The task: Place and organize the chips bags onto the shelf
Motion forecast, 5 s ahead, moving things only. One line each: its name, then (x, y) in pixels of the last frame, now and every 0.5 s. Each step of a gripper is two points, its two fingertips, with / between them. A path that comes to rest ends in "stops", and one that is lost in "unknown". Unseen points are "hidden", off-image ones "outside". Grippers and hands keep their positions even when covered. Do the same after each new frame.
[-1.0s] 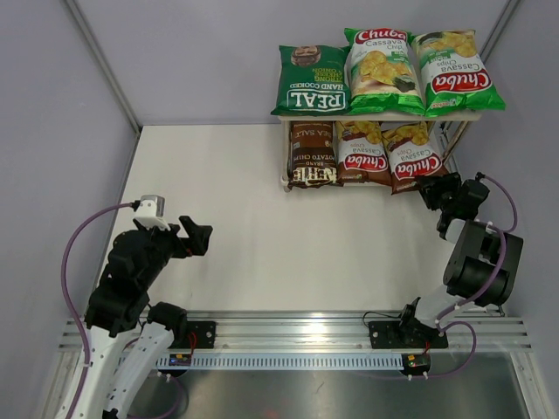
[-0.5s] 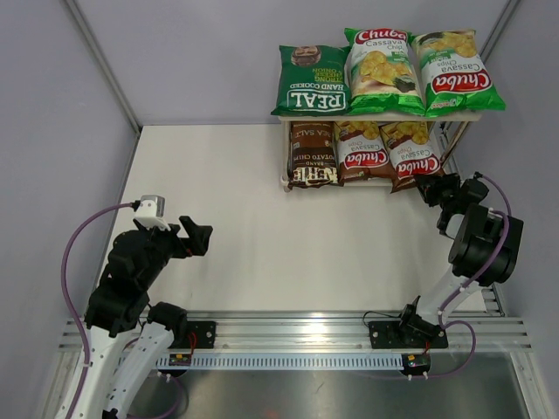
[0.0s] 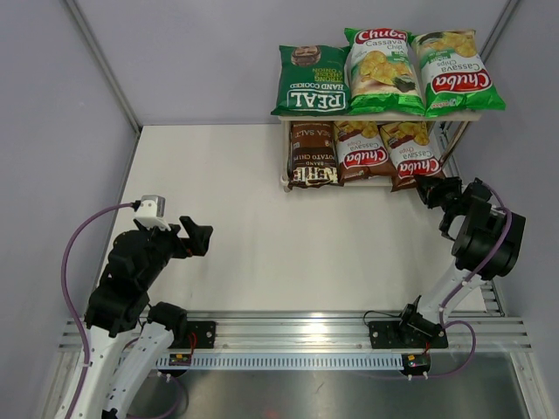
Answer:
robot's left gripper: (181, 226)/(211, 226) (181, 226)/(211, 227) (180, 226)/(210, 227) (180, 226)/(211, 227) (180, 226)/(210, 227) (178, 226)/(208, 226) (168, 224)/(200, 220) (150, 225)/(182, 215) (132, 220)/(171, 217) (133, 237)/(172, 238) (132, 240)/(171, 241)
robot's right gripper: (417, 176)/(416, 181) (414, 178)/(409, 188) (416, 176)/(409, 193) (396, 185)/(395, 190) (396, 181)/(395, 184) (398, 176)/(395, 187) (401, 175)/(405, 194) (390, 189)/(415, 199) (410, 207)/(445, 213) (414, 228)/(453, 228) (414, 230)/(453, 231)

